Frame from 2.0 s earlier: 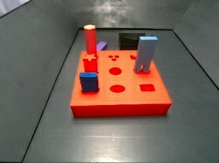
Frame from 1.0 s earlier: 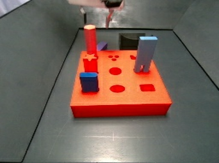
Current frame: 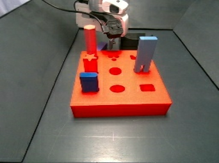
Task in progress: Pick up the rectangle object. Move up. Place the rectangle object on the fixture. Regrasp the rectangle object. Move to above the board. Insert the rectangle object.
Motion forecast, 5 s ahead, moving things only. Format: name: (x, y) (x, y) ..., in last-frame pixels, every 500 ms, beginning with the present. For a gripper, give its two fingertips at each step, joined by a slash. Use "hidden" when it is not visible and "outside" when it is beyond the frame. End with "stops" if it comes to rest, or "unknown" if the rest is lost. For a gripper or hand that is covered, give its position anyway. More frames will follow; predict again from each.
purple rectangular block: (100, 50) (100, 50) (100, 50) (97, 49) (96, 49) (95, 49) (94, 37) (93, 25) (94, 8) hidden hidden
gripper: (111, 49)/(93, 44) (109, 50)/(91, 46) (109, 52)/(92, 47) (104, 50)/(96, 48) (103, 50)/(95, 48) (103, 49)/(96, 47) (103, 38)/(95, 37) (104, 27)/(95, 25) (103, 9)/(94, 7) outside outside

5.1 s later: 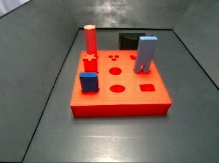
purple rectangular block: hidden hidden hidden hidden (137, 17) (136, 30) (135, 38) stops
gripper: outside outside (138, 1)/(128, 2) (142, 3)/(132, 3) (140, 20)/(130, 20) (139, 36)/(130, 36) (139, 41)/(131, 41) (146, 35)/(127, 34) (149, 20)/(128, 20) (154, 8)/(130, 6) (157, 2)/outside

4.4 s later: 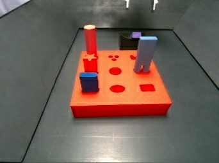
gripper: (153, 12)/(130, 10) (157, 2)/outside (156, 2)/outside (155, 1)/outside outside outside outside (147, 16)/(125, 15) (145, 30)/(125, 29) (140, 38)/(128, 38) (137, 25)/(128, 25)

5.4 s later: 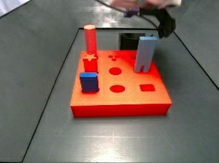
purple rectangular block: (132, 10) hidden hidden hidden hidden hidden hidden (120, 6) (135, 32) (149, 58) (153, 66)
gripper: (136, 11)/(127, 11) outside outside outside outside outside outside outside (150, 30)/(131, 30) (160, 59)/(142, 59) (166, 67)/(149, 66)

